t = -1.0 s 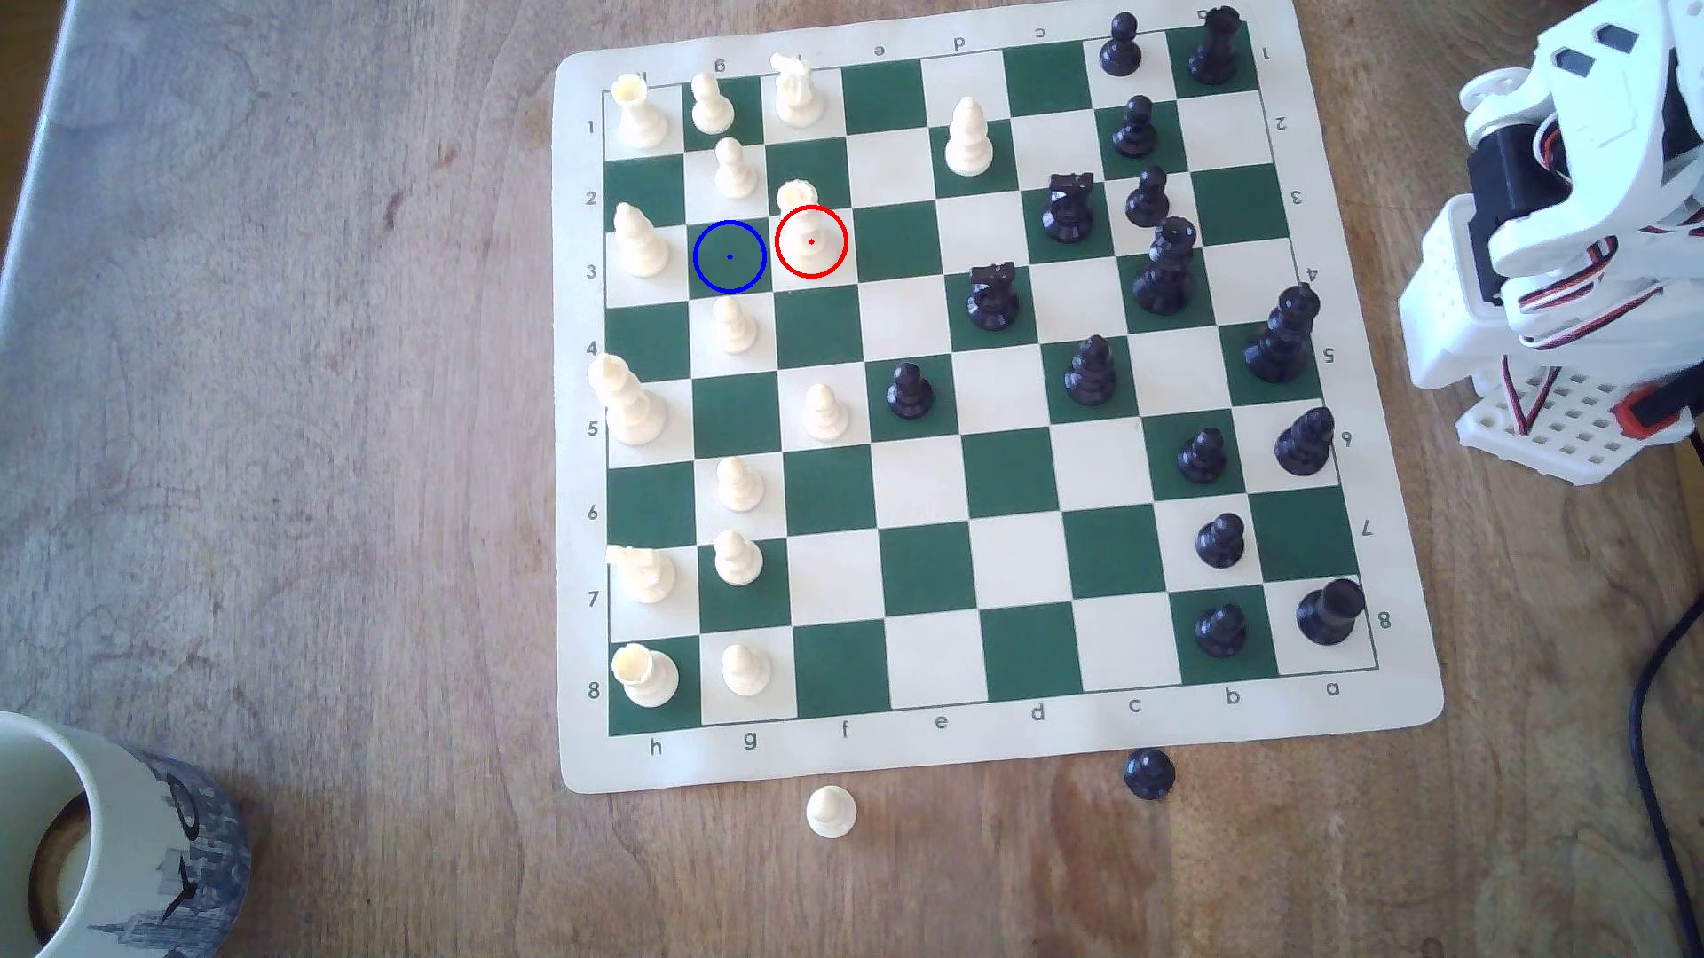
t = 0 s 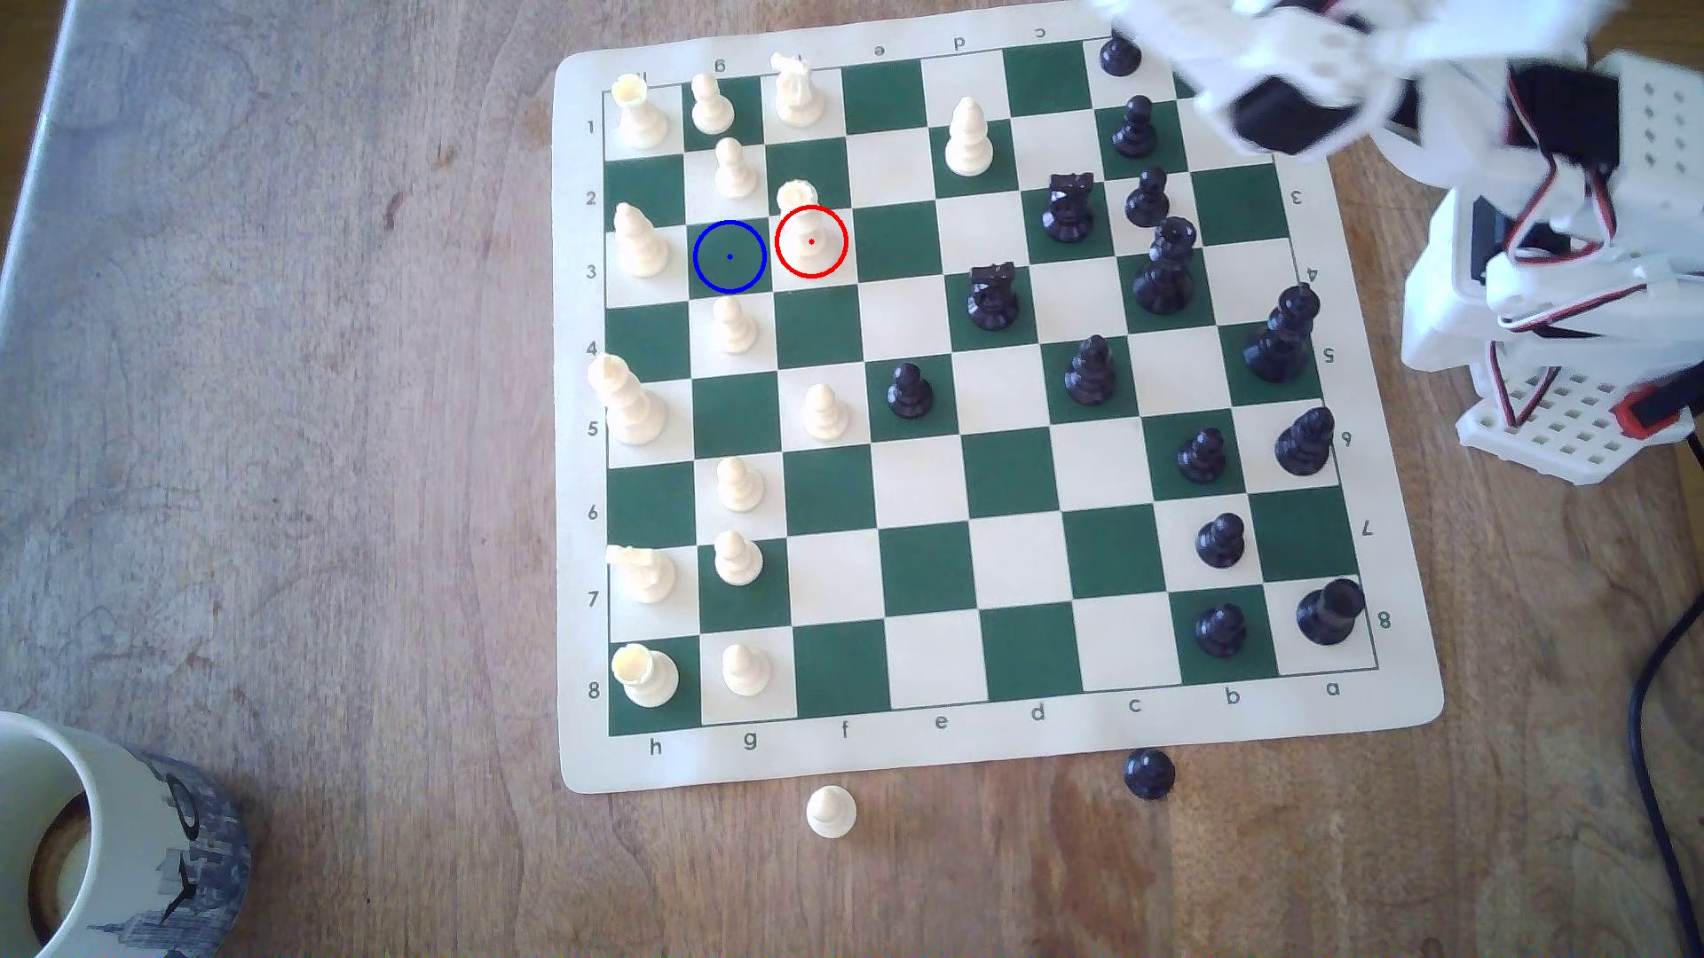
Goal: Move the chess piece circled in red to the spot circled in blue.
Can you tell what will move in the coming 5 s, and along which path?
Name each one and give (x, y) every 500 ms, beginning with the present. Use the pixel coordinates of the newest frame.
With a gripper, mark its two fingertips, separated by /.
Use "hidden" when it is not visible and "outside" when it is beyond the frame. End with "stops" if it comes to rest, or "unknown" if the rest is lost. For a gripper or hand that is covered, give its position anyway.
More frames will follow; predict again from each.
white chess piece: (807, 226) (807, 226) (807, 226) (807, 226) (807, 226) (807, 226) (807, 226) (807, 226) (804, 225) (776, 216) (710, 214)
gripper: outside (934, 96)/(934, 96) (819, 135)/(832, 99) (795, 170)/(811, 124) (803, 225)/(816, 185) (797, 247)/(810, 207) (776, 232)/(789, 192) (776, 226)/(787, 191) (775, 226)/(781, 208) (746, 224)/(750, 209) (683, 217)/(688, 201)

